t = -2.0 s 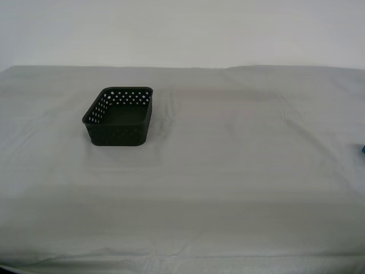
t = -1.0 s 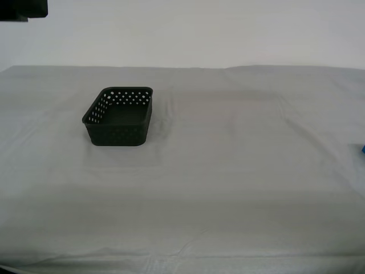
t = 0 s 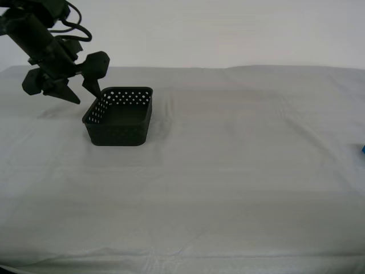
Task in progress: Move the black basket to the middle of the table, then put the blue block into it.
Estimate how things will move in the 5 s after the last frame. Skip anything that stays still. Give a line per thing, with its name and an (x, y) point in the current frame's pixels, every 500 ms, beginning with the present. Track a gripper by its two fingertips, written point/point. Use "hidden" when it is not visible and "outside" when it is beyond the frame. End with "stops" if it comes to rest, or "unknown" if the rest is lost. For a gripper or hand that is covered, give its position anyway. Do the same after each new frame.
black perforated basket: (119, 116) (119, 116) (114, 119) (186, 98) (173, 122) stops
blue block: (364, 150) (364, 150) (364, 150) (364, 150) (364, 150) (364, 150) (364, 150) (364, 150) (364, 150) (364, 152) (345, 110)
left gripper: (79, 103)/(101, 99) (86, 119)/(101, 116) (93, 114)/(96, 112) (160, 90)/(164, 88) (149, 93)/(167, 94) (125, 75)/(151, 75) (92, 63)/(116, 63) (83, 60)/(107, 59) stops
right gripper: outside outside outside outside outside outside outside outside outside (364, 166)/(364, 156) (344, 124)/(348, 118)

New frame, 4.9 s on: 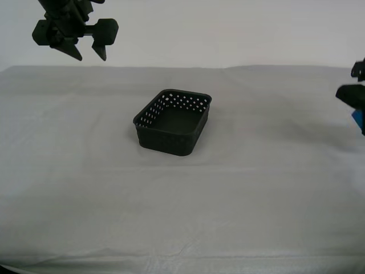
blue block: (363, 120) (269, 67) (204, 56) (181, 78) (171, 110) (169, 119) stops
right gripper: (363, 135)/(364, 128) (260, 79)/(276, 77) (193, 67)/(213, 67) (170, 88)/(190, 87) (160, 92)/(181, 95) (158, 93)/(181, 97) stops

